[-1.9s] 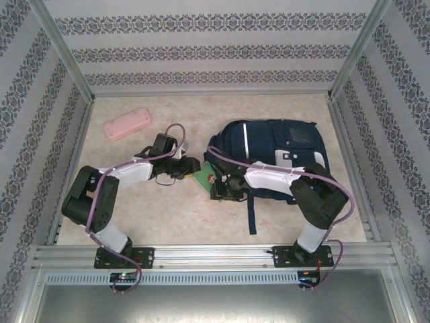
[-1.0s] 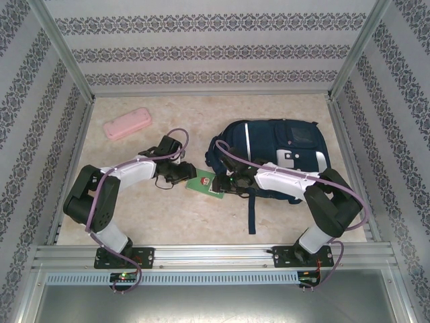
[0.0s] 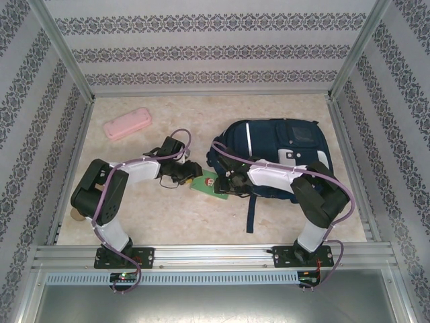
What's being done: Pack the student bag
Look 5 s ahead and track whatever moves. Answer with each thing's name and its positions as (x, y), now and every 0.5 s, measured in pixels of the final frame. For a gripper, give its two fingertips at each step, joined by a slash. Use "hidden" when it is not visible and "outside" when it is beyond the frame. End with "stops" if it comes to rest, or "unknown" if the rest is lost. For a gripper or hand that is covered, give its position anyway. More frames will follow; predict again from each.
navy backpack: (272, 159) (274, 158) (275, 158) (279, 158) (283, 157) stops
green book: (211, 184) (214, 184) (216, 184) (222, 182) (225, 186) (224, 190) (224, 190) (223, 190) (220, 189) stops
robot's left gripper: (196, 179)/(203, 176) (202, 172)/(209, 169) (200, 178)/(207, 176) (206, 177)/(211, 173) (222, 168)/(227, 164) (206, 172)/(212, 169) (203, 178)/(210, 175) (203, 180)/(210, 177) (201, 187)/(209, 185) (205, 185)/(211, 181) (219, 178)/(223, 176)
robot's right gripper: (218, 191)/(229, 192) (222, 191)/(232, 192) (223, 189)/(233, 190) (227, 192)/(236, 193) (216, 181)/(225, 183) (223, 179)/(230, 180) (246, 193)/(246, 193) (240, 191)/(245, 194) (236, 190)/(241, 192) (234, 189)/(239, 191) (231, 187)/(235, 189)

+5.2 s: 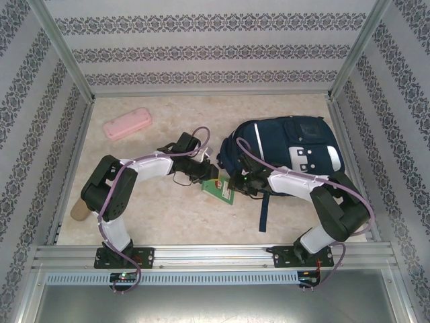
navy backpack: (284, 157) (283, 157) (281, 157) (279, 157) (277, 157) (277, 157) (287, 165) (288, 167) (288, 167) (285, 168) (282, 168)
green book: (219, 188) (213, 180) (211, 170) (218, 157) (225, 145) (254, 145) hidden (270, 178) (274, 180) (275, 183) (273, 184)
yellow book: hidden hidden hidden hidden (268, 162) (267, 165) (272, 171) (269, 171) (269, 171) (267, 172) (265, 172)
robot's left gripper: (217, 180)/(220, 179) (211, 170)/(214, 169) (203, 168)/(205, 167) (200, 169)/(203, 167) (209, 144)/(212, 142) (258, 140)/(261, 138) (281, 155)/(283, 154) (272, 169)/(275, 168) (280, 173)/(285, 172) (255, 167)/(268, 165) (205, 150)/(219, 146)
robot's right gripper: (230, 187)/(236, 189) (236, 152)/(249, 154) (245, 154)/(257, 154) (250, 155)/(251, 155) (266, 138)/(267, 138) (270, 136)/(270, 136) (276, 137)/(277, 137) (278, 139)/(279, 139) (277, 138)/(278, 139) (275, 140)/(276, 140) (270, 142)/(270, 142)

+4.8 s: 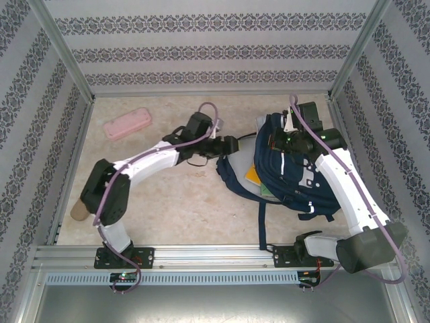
navy backpack: (284, 168) (279, 169) (271, 169) stops
green book: (275, 184) (269, 184) (261, 185) stops
brown glasses case: (88, 201) hidden (88, 201) (115, 188) (140, 176) (157, 172) (157, 172) (163, 169) (200, 152) (225, 158) (228, 162)
yellow book: (267, 172) (263, 172) (254, 173) stops
robot's left gripper: (226, 152)/(239, 149) (156, 153)/(172, 144) (93, 174)/(107, 158) (95, 189)/(105, 172) (142, 171)/(154, 157) (159, 175)/(174, 163) (148, 180)/(167, 170) (156, 179)/(164, 177) (203, 154)/(215, 151) (231, 165)/(242, 164) (218, 167)/(232, 168)
robot's right gripper: (272, 141)/(272, 142) (263, 145)/(264, 145) (252, 146)/(252, 147) (251, 147)/(252, 147) (250, 148)/(251, 148) (250, 148)/(251, 148) (250, 148)/(250, 148) (250, 148)/(250, 148) (257, 142)/(258, 143) (260, 144)/(260, 144) (260, 145)/(261, 145)

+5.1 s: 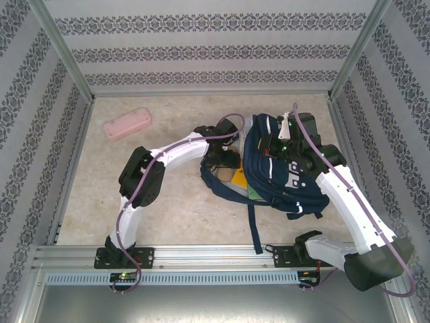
pink pencil case: (128, 124) (128, 124) (128, 124) (128, 124) (130, 126) (151, 144) (181, 168) (183, 171) (183, 171) (186, 172) (189, 176)
robot's left gripper: (218, 166)/(235, 167) (191, 136)/(211, 133) (132, 140)/(149, 129) (120, 125)/(133, 111) (119, 119)/(128, 105) (137, 139)/(146, 124) (175, 169)/(188, 155) (172, 165)/(191, 162) (172, 176)/(192, 179) (175, 175)/(196, 181) (177, 179)/(197, 186)
robot's right gripper: (260, 145)/(261, 145) (259, 145)/(260, 145) (256, 147)/(256, 148) (252, 148)/(252, 148) (252, 146)/(252, 146) (247, 144)/(248, 144) stops

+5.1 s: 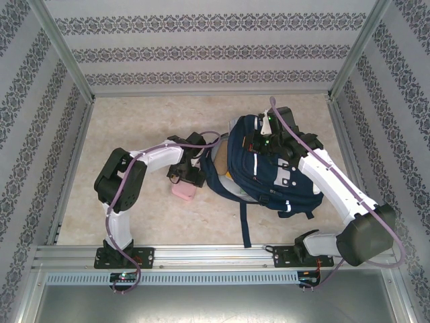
pink pencil case: (189, 176) (189, 172) (211, 150) (243, 153) (238, 149) (237, 149) (237, 150) (237, 153) (242, 164) (244, 165) (247, 162)
robot's left gripper: (178, 179)/(197, 186) (179, 174)/(197, 179) (207, 158)/(224, 156) (238, 158)/(256, 157) (226, 147)/(243, 151) (227, 149)/(248, 156) (227, 148)/(248, 153) (221, 140)/(227, 139) (236, 148)/(244, 149) (226, 148)/(236, 150) (206, 160)/(215, 161)
robot's right gripper: (244, 143)/(245, 144) (245, 143)/(245, 144) (258, 133)/(259, 134) stops

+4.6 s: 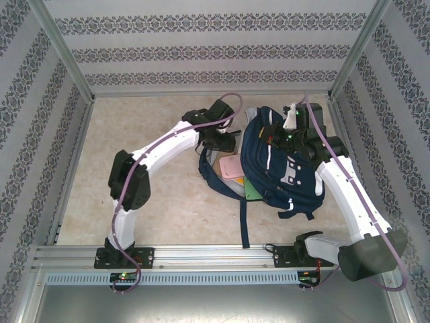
navy backpack: (265, 161) (265, 162) (265, 162) (265, 163) (265, 170) (265, 170) (252, 158) (230, 142) stops
brown glasses case: (224, 158) (224, 158) (225, 158) (225, 158) hidden hidden hidden (224, 174) (235, 174) (247, 174) hidden
pink pencil case: (244, 165) (247, 161) (251, 157) hidden hidden hidden hidden hidden hidden hidden hidden
robot's left gripper: (220, 147)/(230, 148) (208, 161)/(215, 162) (221, 168)/(226, 168) (230, 162)/(237, 162) (197, 140)/(208, 139) (211, 147)/(214, 147) (194, 160)/(195, 160) (207, 182)/(208, 182) (242, 184)/(252, 187) (207, 163)/(219, 163) (188, 144)/(202, 139)
robot's right gripper: (261, 134)/(261, 135) (260, 134)/(261, 135) (260, 135)/(260, 135) (257, 137)/(259, 138) (251, 147)/(258, 151) (249, 191)/(256, 194) (247, 182)/(253, 184) (253, 150)/(258, 152) (248, 132)/(255, 134) (244, 149)/(251, 151) (221, 176)/(228, 177)

